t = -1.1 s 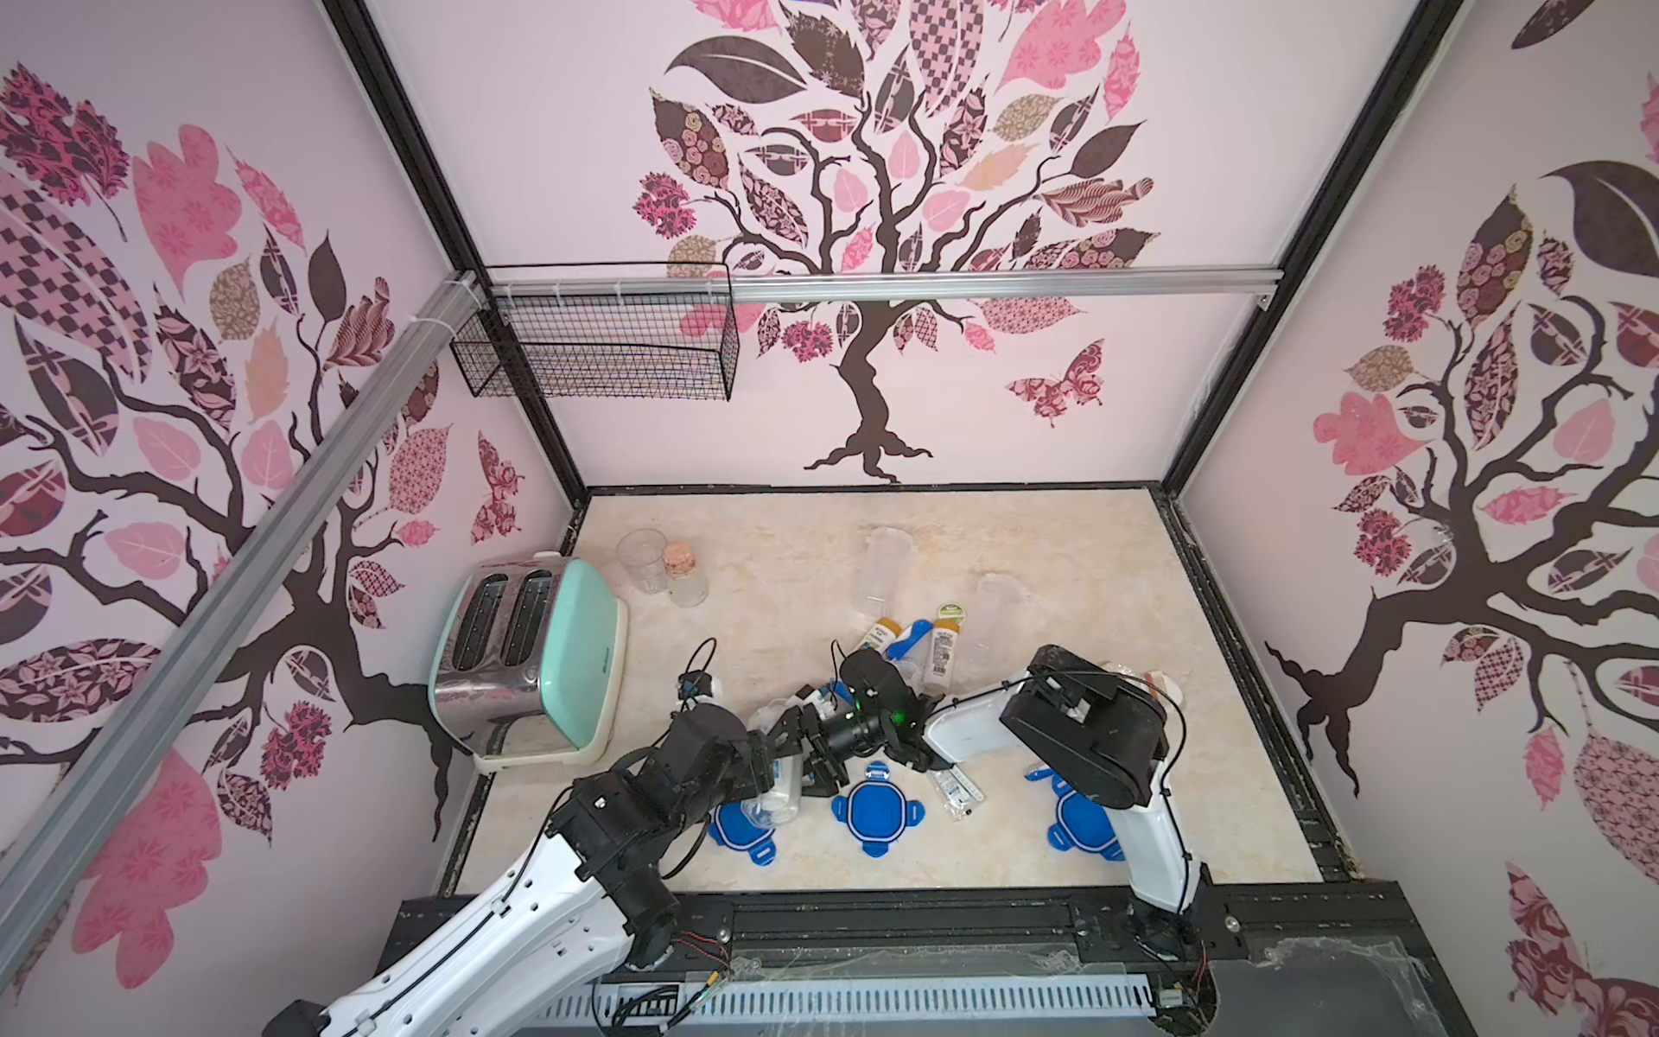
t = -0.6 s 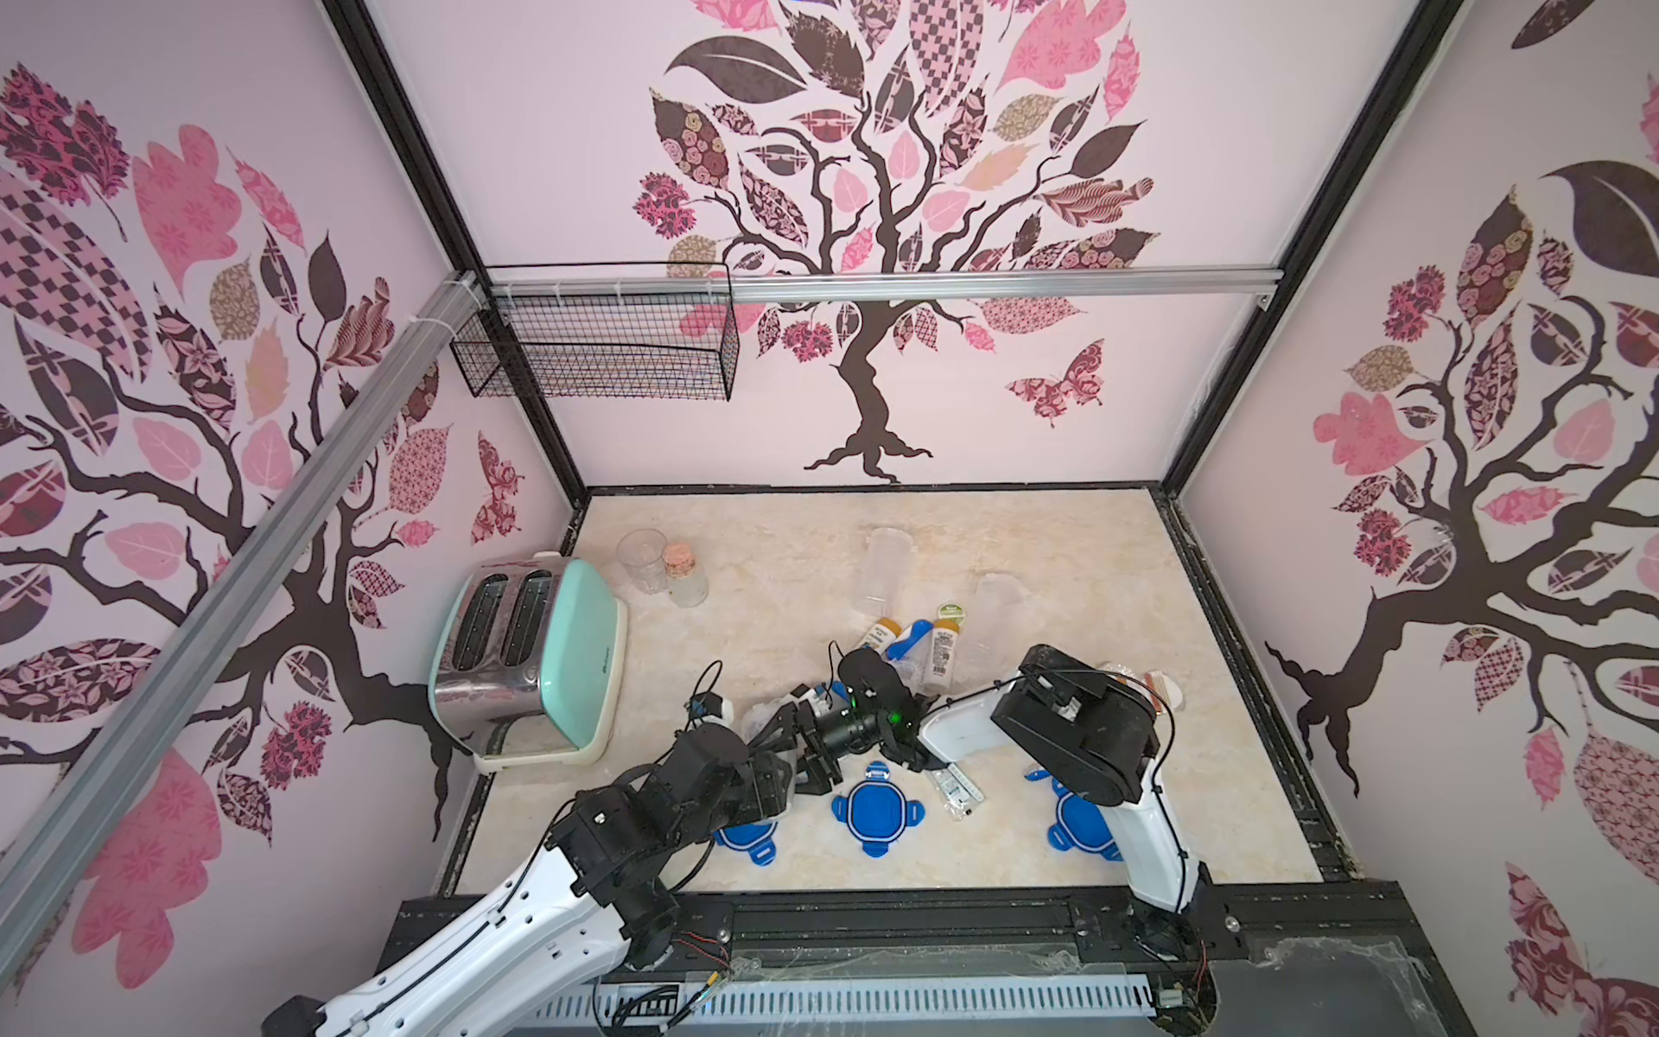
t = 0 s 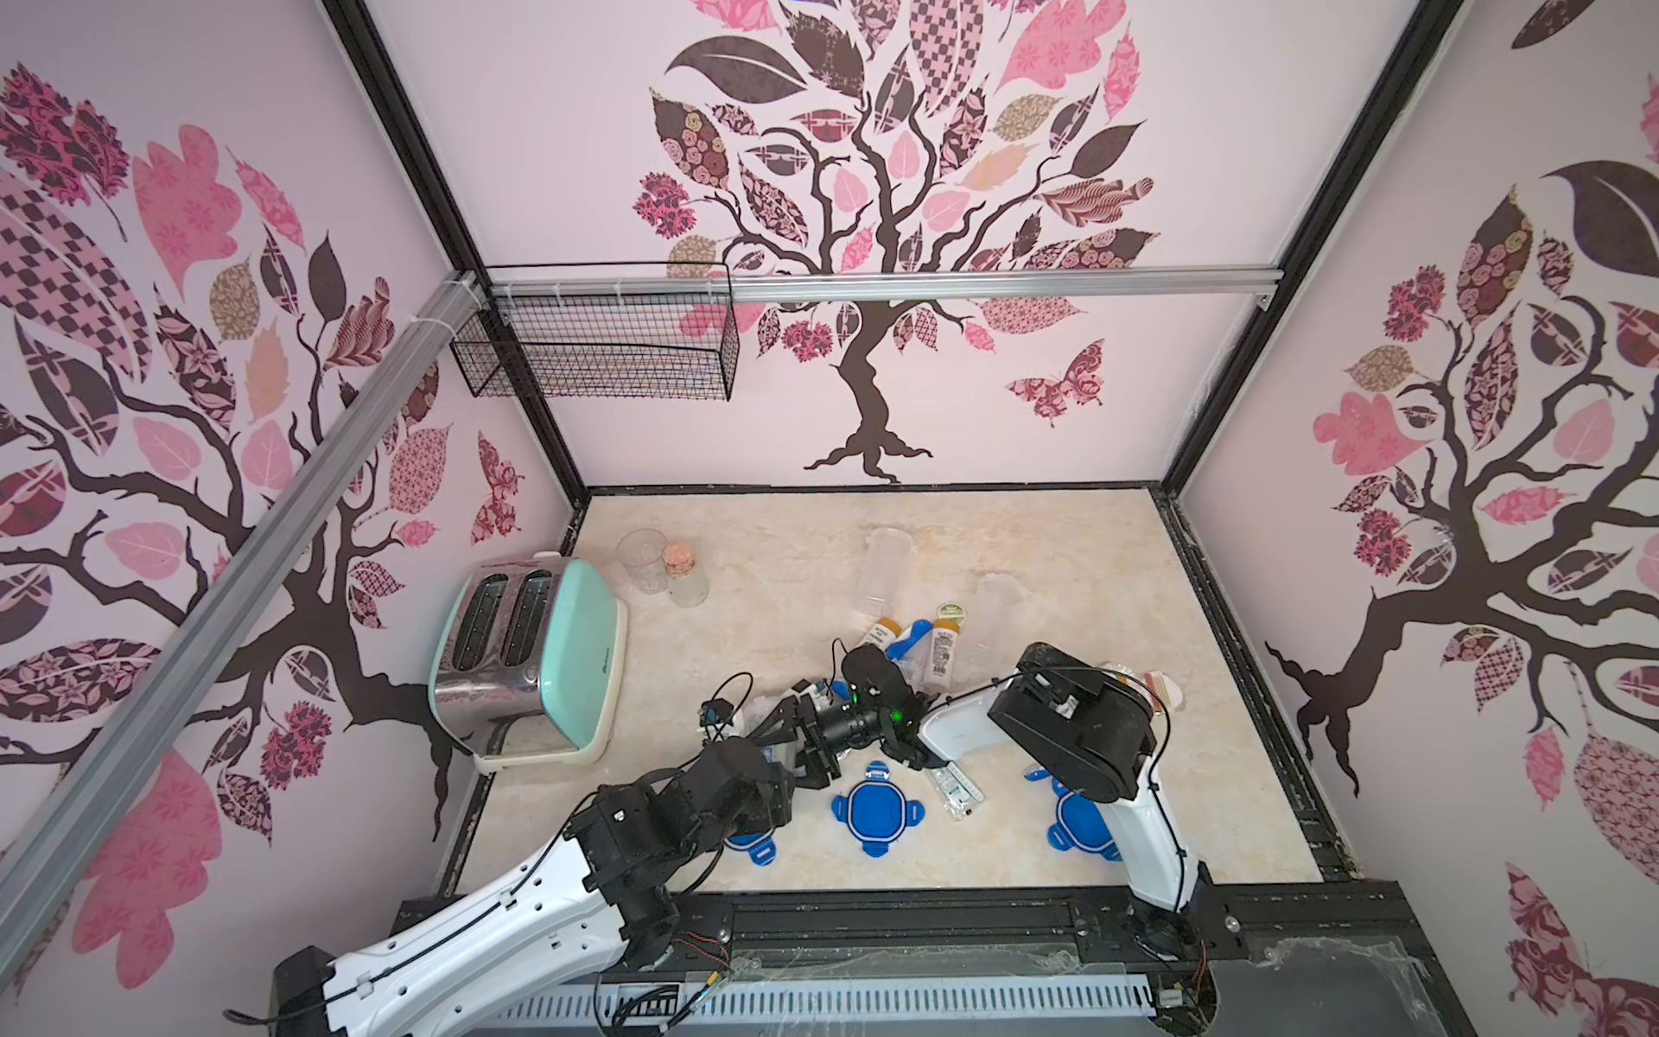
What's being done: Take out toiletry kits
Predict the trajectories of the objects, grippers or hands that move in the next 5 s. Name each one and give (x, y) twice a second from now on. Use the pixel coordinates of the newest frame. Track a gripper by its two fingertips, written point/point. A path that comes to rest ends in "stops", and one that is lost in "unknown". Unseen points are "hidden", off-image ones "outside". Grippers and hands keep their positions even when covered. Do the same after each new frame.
clear plastic container: (772, 757) (770, 752) (744, 736) (736, 705) (738, 688) (739, 678) (739, 672) (739, 665) (762, 656) (783, 636) (780, 615)
robot's left gripper: (742, 789)/(792, 782) (741, 784)/(786, 777) (716, 779)/(763, 772) (708, 761)/(755, 751) (704, 744)/(751, 734) (708, 740)/(756, 730) (706, 724)/(755, 715) (708, 716)/(756, 709) (725, 716)/(771, 710) (757, 662)/(799, 654) (766, 640)/(805, 633)
robot's right gripper: (743, 746)/(763, 781) (743, 739)/(763, 776) (743, 738)/(768, 775) (754, 738)/(782, 773) (769, 727)/(796, 760) (795, 714)/(823, 742) (804, 709)/(834, 731) (817, 695)/(845, 716) (826, 697)/(855, 715) (867, 672)/(895, 689) (884, 674)/(916, 685)

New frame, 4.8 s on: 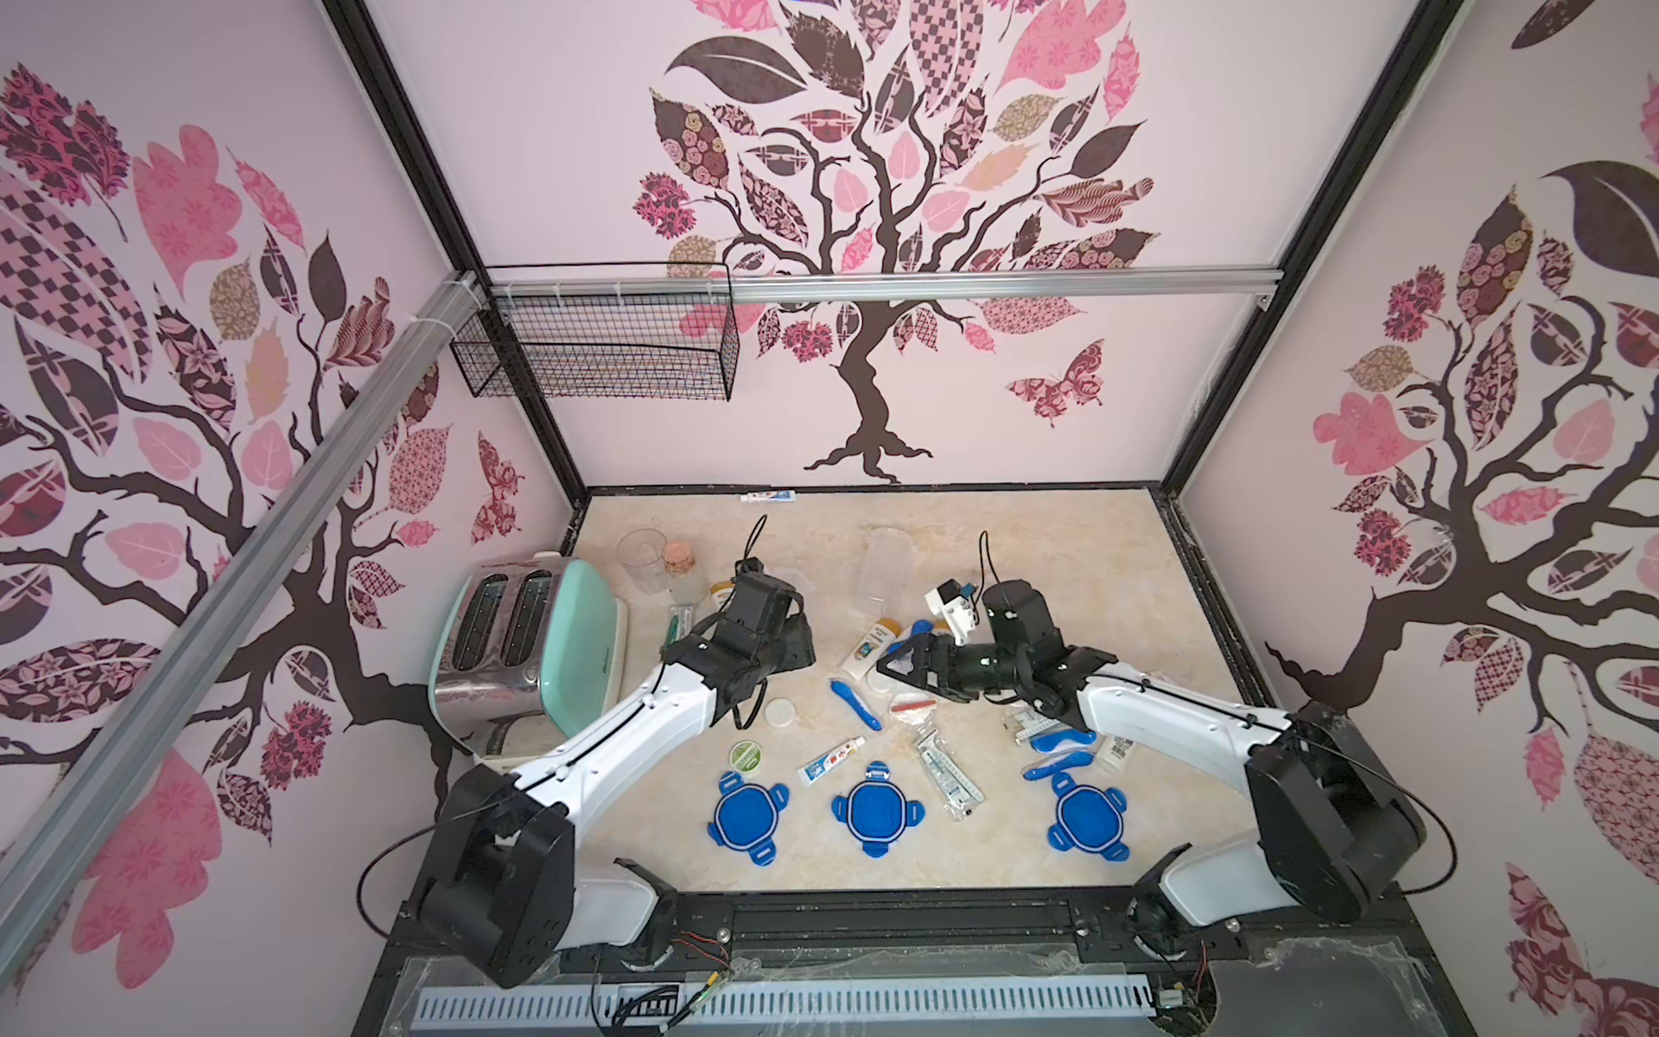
robot's left gripper: (765, 639)/(806, 630) (770, 630)/(809, 624) (766, 632)/(805, 626) (758, 653)/(807, 647) (728, 600)/(784, 588) (655, 614)/(715, 600) (624, 647)/(681, 633) (633, 636)/(689, 625) (643, 627)/(696, 621) stops
robot's right gripper: (878, 666)/(908, 678) (887, 675)/(920, 684) (886, 676)/(920, 685) (886, 676)/(920, 685) (892, 648)/(934, 648) (981, 594)/(1045, 587) (1060, 617)/(1128, 630) (1091, 637)/(1159, 657) (1080, 628)/(1148, 641) (1074, 608)/(1138, 620) (1070, 613)/(1134, 623)

